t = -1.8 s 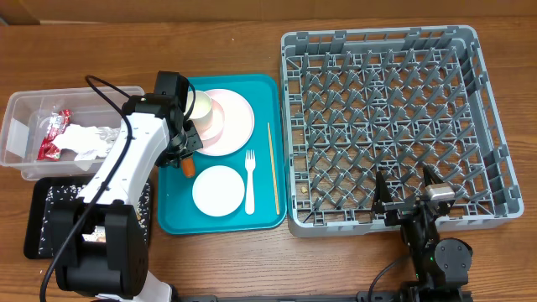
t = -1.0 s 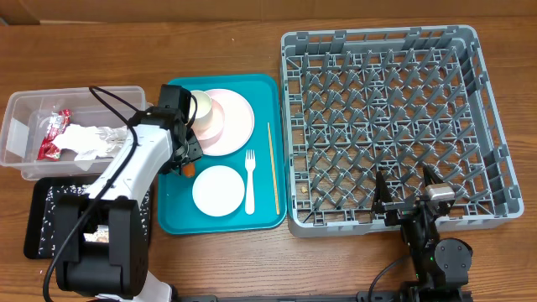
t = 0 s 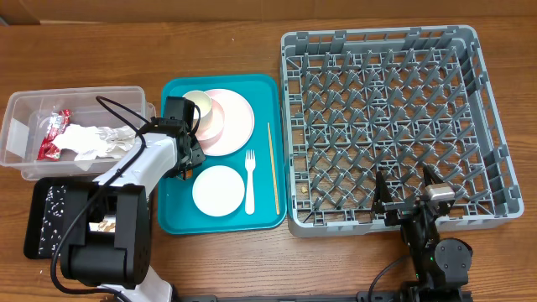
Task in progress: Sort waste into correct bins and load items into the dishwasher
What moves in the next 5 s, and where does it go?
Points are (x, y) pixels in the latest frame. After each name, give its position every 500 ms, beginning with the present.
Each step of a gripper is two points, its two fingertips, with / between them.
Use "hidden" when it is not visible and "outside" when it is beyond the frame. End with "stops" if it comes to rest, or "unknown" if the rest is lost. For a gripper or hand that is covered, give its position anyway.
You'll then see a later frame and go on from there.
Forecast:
orange carrot: (182, 154) (176, 149) (155, 159) (113, 190) (89, 207) (96, 203) (105, 199) stops
robot's left gripper: (177, 166)/(189, 161) (177, 172)/(186, 168) (158, 156)/(168, 150) (103, 191)/(110, 182) (97, 220)/(99, 209) (97, 211)/(98, 196) (120, 182)/(131, 147) (130, 185)/(144, 150) (156, 201)/(174, 165) (197, 161)/(230, 141) (218, 171)/(248, 160)

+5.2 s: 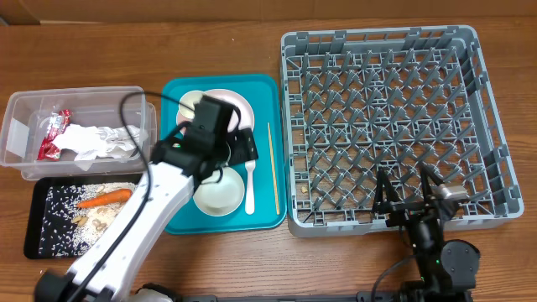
white cup: (196, 108) hidden hidden hidden hidden hidden (215, 60) (264, 100) (313, 114) (324, 120) (330, 124)
robot's left gripper: (219, 151)/(252, 143) (182, 108)/(208, 105) (196, 111)/(218, 110) (203, 104)/(220, 105) (204, 108)/(212, 109) (203, 112)/(203, 112) (221, 64)/(221, 64) (255, 96)/(255, 96) (301, 109)/(301, 110) (309, 115)/(309, 115) (317, 121)/(317, 121)
robot's right gripper: (381, 173)/(422, 167) (364, 146)/(400, 148) (347, 152)/(379, 158) (348, 154)/(380, 159) (350, 155)/(383, 161) (350, 155)/(384, 161) (343, 171)/(374, 171) (328, 169)/(339, 148) (330, 167)/(333, 136) (332, 157)/(334, 123) (333, 147)/(335, 124)

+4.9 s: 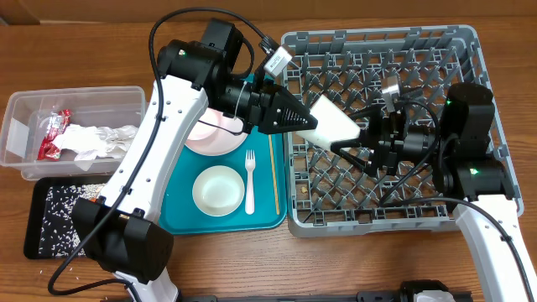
white cup: (331, 124) (330, 124) (329, 123) (328, 122) (327, 122) (327, 123) (326, 124) (325, 125) (326, 114) (377, 91) (395, 126)
robot's left gripper: (317, 121)/(317, 121) (316, 122)/(316, 122) (314, 127)/(314, 135) (315, 130)/(315, 130) (315, 130)/(315, 130) (315, 130)/(315, 130) (315, 128)/(315, 132) (307, 121)/(307, 127) (293, 112)/(294, 118) (262, 124)/(267, 128) (220, 115)/(253, 118)
robot's right gripper: (333, 149)/(335, 124) (334, 144)/(336, 122) (334, 144)/(336, 121) (334, 140)/(336, 118) (333, 144)/(337, 114) (333, 142)/(336, 114) (333, 139)/(335, 117) (333, 139)/(335, 117) (333, 125)/(341, 109) (375, 98)/(399, 99) (395, 128)/(423, 135)

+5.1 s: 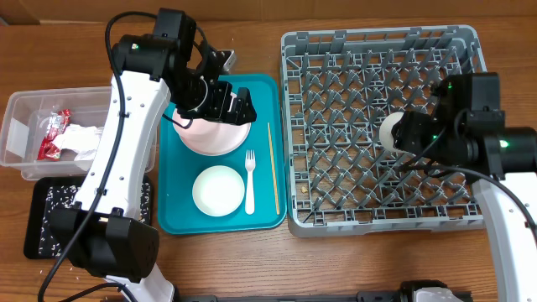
white cup: (399, 133) (394, 141) (390, 149) (385, 152) (380, 155) (378, 156) (378, 156) (378, 156) (378, 156) (378, 156) hidden
white bowl: (218, 190) (218, 190) (218, 190) (218, 190) (218, 190) (218, 190) (218, 190) (222, 190) (226, 188) (227, 185) (241, 176)
robot's left gripper: (218, 114)/(255, 117) (220, 113)/(257, 116) (220, 113)/(257, 116) (220, 113)/(257, 116) (219, 114)/(256, 117) (191, 134)/(233, 134) (189, 189)/(224, 187) (202, 197)/(213, 196) (204, 196)/(213, 195) (205, 188)/(205, 188) (223, 161)/(225, 161)
robot's right gripper: (394, 133)/(422, 139) (389, 141)/(416, 147) (384, 144)/(410, 149) (381, 147)/(406, 153) (373, 147)/(414, 156) (362, 142)/(402, 152) (365, 147)/(406, 156) (366, 147)/(407, 156) (367, 147)/(408, 156) (365, 145)/(406, 155) (309, 156)/(345, 150)

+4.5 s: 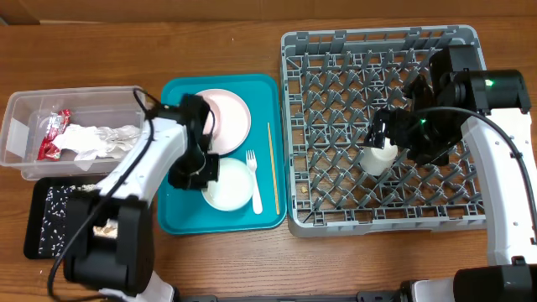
white bowl: (227, 185) (241, 176) (256, 168) (260, 168) (261, 168) (266, 167) (305, 116) (345, 66) (384, 15) (373, 39) (364, 59)
robot's left gripper: (205, 188)/(205, 188) (223, 161)/(225, 161) (231, 165)/(232, 165) (235, 169)/(235, 169) (236, 169)/(236, 169) (242, 168)/(242, 168) (228, 162)/(267, 164) (207, 121)/(251, 121) (162, 113)/(212, 115) stops
robot's right gripper: (365, 145)/(406, 155) (309, 156)/(345, 150) (267, 173)/(305, 151) (282, 166)/(291, 161) (284, 163)/(287, 161) (288, 157)/(289, 157) (288, 155)/(288, 155) (319, 93)/(319, 93) (411, 36)/(411, 36) (413, 32)/(413, 32) (380, 52)/(380, 52)

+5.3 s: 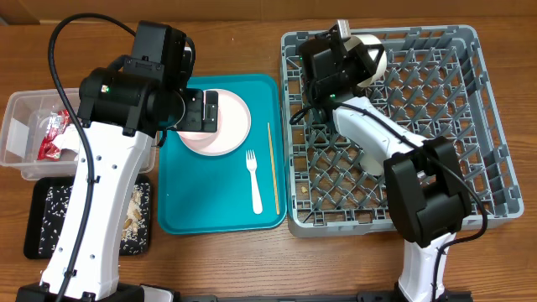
white bowl: (365, 60) (375, 64) (372, 69) (363, 70) (350, 79) (340, 86) stops
robot's left gripper: (160, 113)/(210, 114) (160, 113)/(210, 114) (160, 113)/(210, 114) (160, 113)/(210, 114) (159, 113)/(210, 114) (159, 113)/(210, 114) (159, 113)/(210, 114) (159, 113)/(210, 114) (159, 113)/(210, 114) (160, 111)/(210, 112) (162, 96)/(207, 93)
robot's right gripper: (382, 52)/(382, 52) (393, 53)/(393, 53) (387, 62)/(387, 62) (373, 65)/(379, 61) (345, 72)/(362, 60) (326, 73)/(348, 62) (369, 58)/(370, 58) (336, 81)/(336, 81) (332, 78)/(339, 80) (336, 106)/(357, 112) (338, 113)/(361, 120)

